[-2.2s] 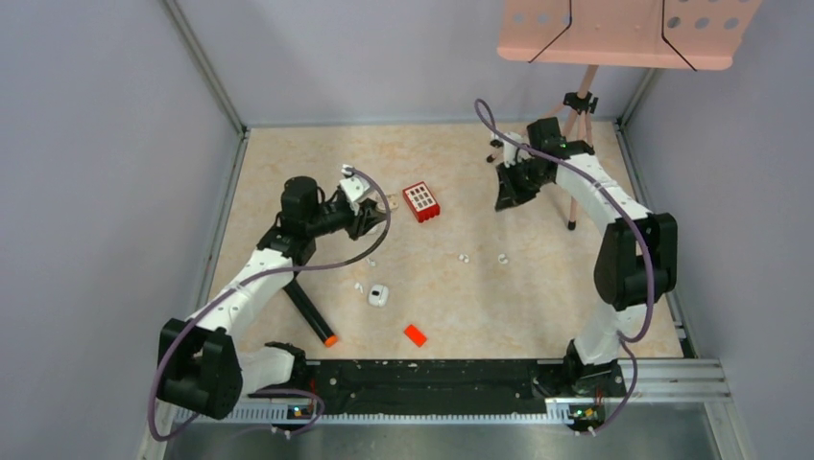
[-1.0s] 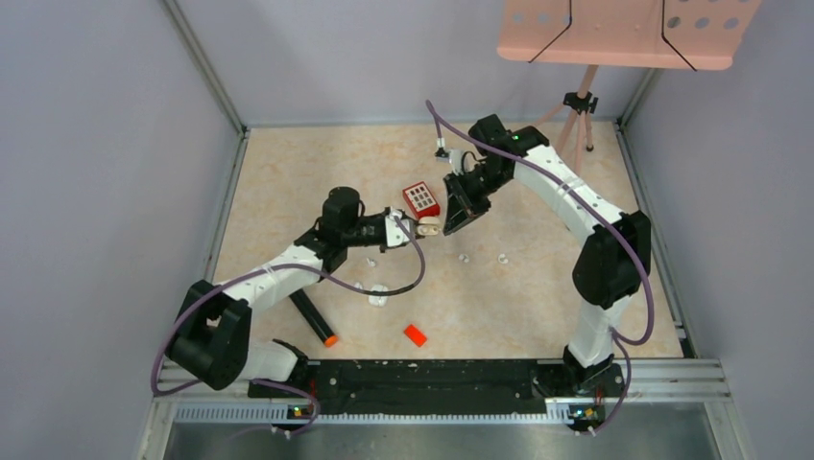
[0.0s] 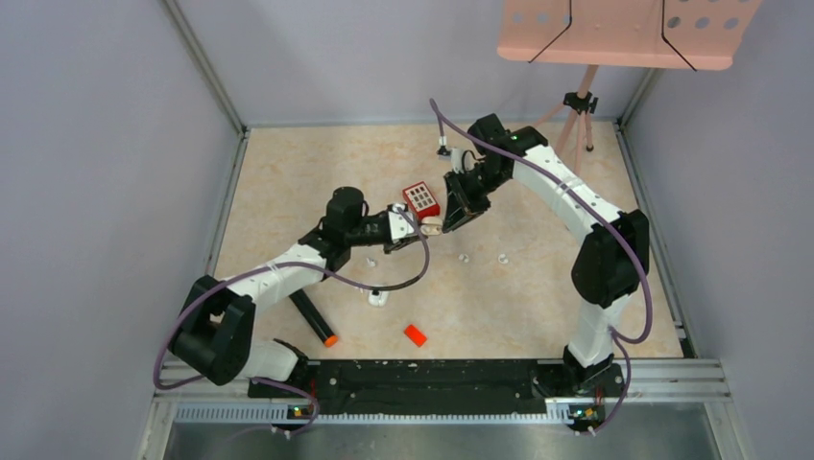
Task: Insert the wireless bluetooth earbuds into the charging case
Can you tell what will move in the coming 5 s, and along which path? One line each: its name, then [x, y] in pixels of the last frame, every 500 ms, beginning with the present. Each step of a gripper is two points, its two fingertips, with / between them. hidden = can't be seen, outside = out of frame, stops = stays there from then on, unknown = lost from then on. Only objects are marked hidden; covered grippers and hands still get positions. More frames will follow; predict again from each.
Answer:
beige charging case: [431, 225] [407, 229] [378, 234] [379, 233] [380, 231] [374, 232] [371, 231] [371, 231] [386, 234] [406, 233] [397, 225]
beige earbud: hidden hidden hidden hidden [491, 272] hidden hidden hidden hidden [429, 249] [407, 266]
robot's left gripper: [427, 228]/[428, 236] [399, 234]/[402, 242] [371, 242]/[376, 249] [372, 244]/[377, 251] [373, 236]/[377, 243] [370, 232]/[376, 239] [369, 230]/[374, 237] [368, 230]/[373, 237] [378, 237]/[382, 245] [399, 236]/[401, 244] [394, 227]/[397, 235]
robot's right gripper: [446, 231]/[448, 230] [474, 260]/[475, 260] [496, 288]/[497, 287] [486, 269]/[493, 263] [503, 256]/[508, 251] [501, 282]/[501, 274] [494, 275]/[494, 267] [490, 270]/[490, 266] [482, 251]/[482, 247] [452, 230]/[453, 229] [450, 237]/[451, 236]

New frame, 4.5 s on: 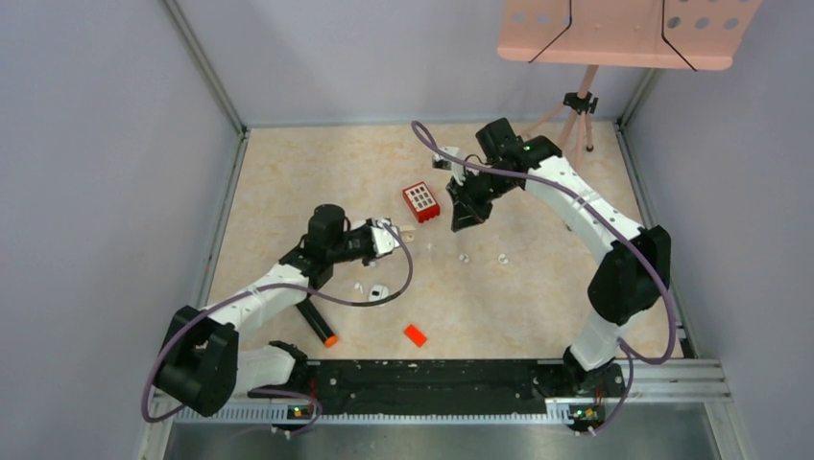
beige charging case: [406, 233] [397, 225] [337, 232] [303, 236] [303, 235] [303, 235] [314, 231] [367, 205] [388, 200] [393, 197] [393, 193]
beige earbud: [429, 249] [407, 266] [407, 266] [407, 266] [407, 266] [407, 266] [407, 266] [419, 171] [408, 183] [404, 187] [403, 187]
robot's left gripper: [399, 236]/[401, 244] [395, 227]/[398, 235] [334, 231]/[342, 236] [298, 238]/[307, 238] [297, 236]/[305, 236] [297, 235]/[305, 234] [307, 230]/[316, 231] [366, 214]/[370, 218] [391, 205]/[392, 212] [396, 204]/[397, 210] [397, 201]/[398, 207]
robot's right gripper: [452, 230]/[453, 228] [451, 237]/[451, 235] [422, 237]/[428, 232] [395, 258]/[405, 250] [399, 266]/[408, 257] [403, 268]/[409, 261] [403, 266]/[406, 263] [419, 173]/[420, 169] [403, 191]/[402, 186] stops

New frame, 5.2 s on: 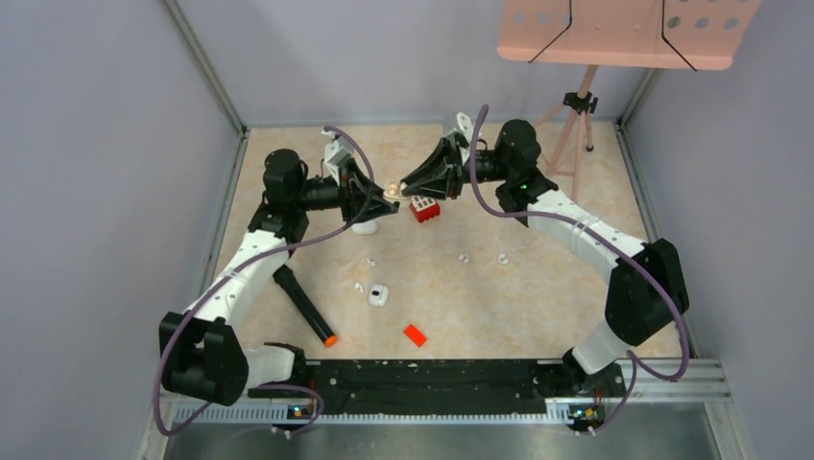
beige charging case: [393, 192] [393, 192] [392, 188] [392, 183] [392, 173] [389, 165] [389, 164] [388, 164] [385, 170] [387, 173] [387, 177]
beige earbud: [402, 187] [403, 188] [402, 186] [402, 179] [402, 169] [397, 162] [394, 159] [392, 159] [387, 165] stops
robot's left gripper: [397, 201]/[398, 207] [396, 201]/[397, 206] [396, 197]/[397, 203] [395, 192]/[397, 198] [393, 182]/[395, 189] [392, 176]/[394, 182] [392, 173]/[393, 180] [391, 173]/[393, 180] [392, 178]/[394, 184] [391, 180]/[394, 187] [391, 184]/[393, 192]
robot's right gripper: [401, 189]/[400, 184] [402, 192]/[401, 186] [400, 189]/[400, 184] [401, 183]/[401, 178] [400, 171]/[401, 166] [400, 167]/[400, 158] [399, 171]/[399, 160] [397, 165]/[399, 154] [389, 174]/[391, 163] stops

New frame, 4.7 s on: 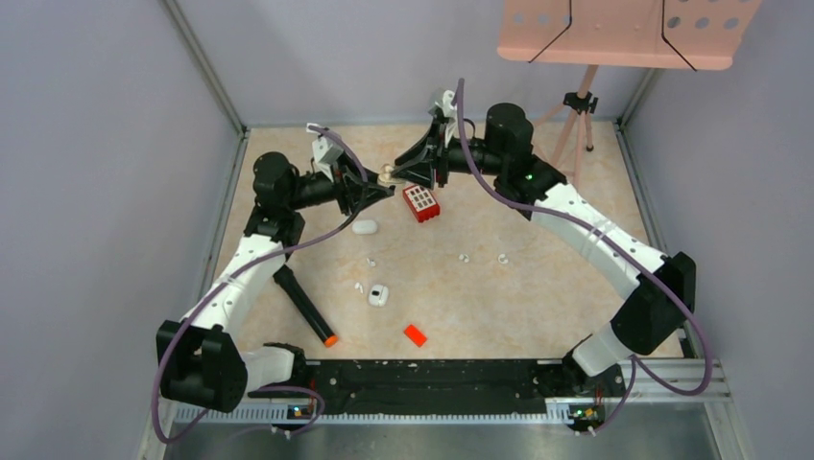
beige charging case: [388, 175] [385, 178] [388, 180] [390, 182] [389, 179] [388, 178] [386, 176] [385, 174] [384, 172] [385, 165] [391, 149]
beige earbud: [389, 169] [387, 172] [388, 175] [392, 177] [393, 177] [392, 176] [390, 173] [389, 171] [389, 168] [390, 161] [396, 147]
robot's right gripper: [391, 172]/[394, 163] [390, 178]/[393, 170] [392, 174]/[392, 174] [398, 174]/[399, 174] [402, 177]/[402, 177] [400, 177]/[400, 177] [397, 176]/[397, 175] [394, 172]/[394, 171] [391, 175]/[392, 171] [395, 183]/[396, 173] [408, 177]/[409, 166]

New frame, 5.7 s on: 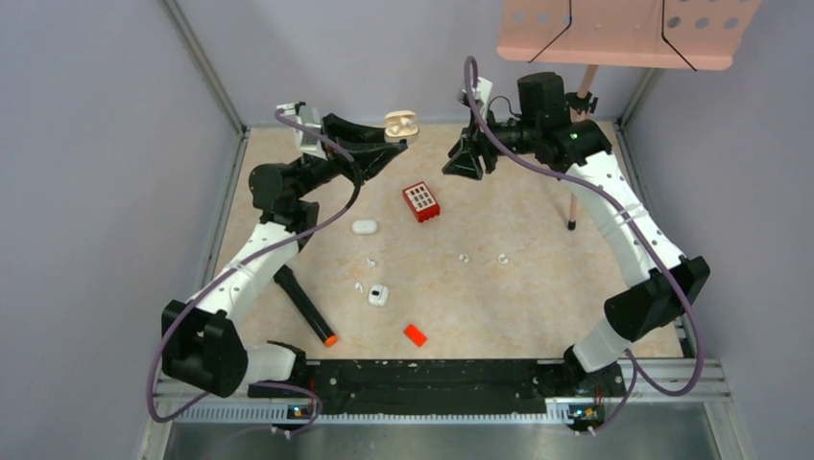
beige charging case: [401, 125] [407, 120] [411, 121] [410, 121] [410, 121] [411, 122] [414, 149] [415, 219] [413, 232] [411, 243] [411, 243]
robot's left gripper: [402, 132]/[405, 141] [411, 123]/[414, 131] [414, 129]/[416, 137] [414, 129]/[416, 138] [412, 128]/[414, 136] [411, 127]/[414, 135] [414, 135]/[417, 141] [411, 225]/[415, 226] [412, 247]/[417, 246] [377, 223]/[405, 228] [306, 212]/[341, 209]
robot's right gripper: [443, 169]/[448, 156] [429, 129]/[442, 100] [406, 117]/[422, 99] [406, 116]/[423, 98] [411, 114]/[429, 96] [414, 133]/[420, 109] [422, 146]/[430, 120] [466, 212]/[485, 186] [473, 223]/[496, 199] [468, 223]/[491, 200] [421, 244]/[431, 220]

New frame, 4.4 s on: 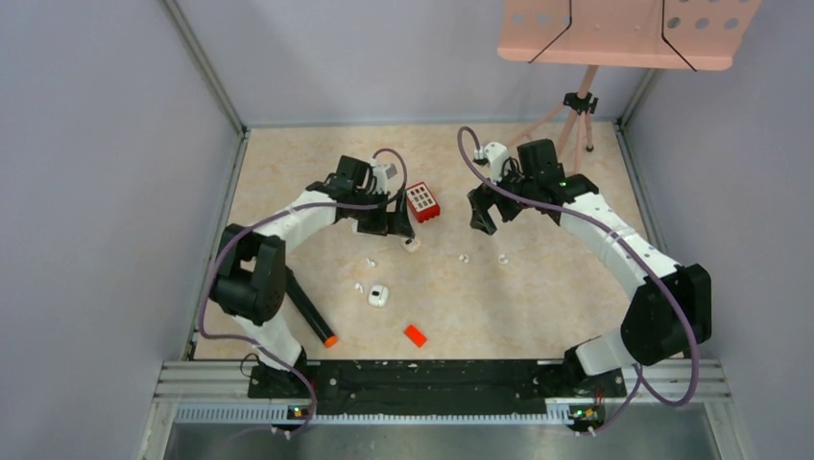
robot's left gripper: [387, 234]/[413, 235] [318, 203]/[353, 207] [283, 253]/[309, 229] [282, 249]/[306, 224] [289, 252]/[310, 226] [290, 249]/[310, 223] [290, 248]/[310, 223] [291, 247]/[309, 221] [294, 243]/[310, 219] [358, 200]/[372, 193] [403, 187]/[409, 192]
robot's right gripper: [472, 223]/[495, 200] [436, 236]/[450, 211] [387, 281]/[398, 258] [371, 298]/[390, 270] [383, 302]/[401, 272] [388, 303]/[403, 275] [376, 298]/[396, 272] [384, 296]/[400, 276] [392, 296]/[400, 283] [418, 219]/[423, 200] [417, 215]/[419, 196]

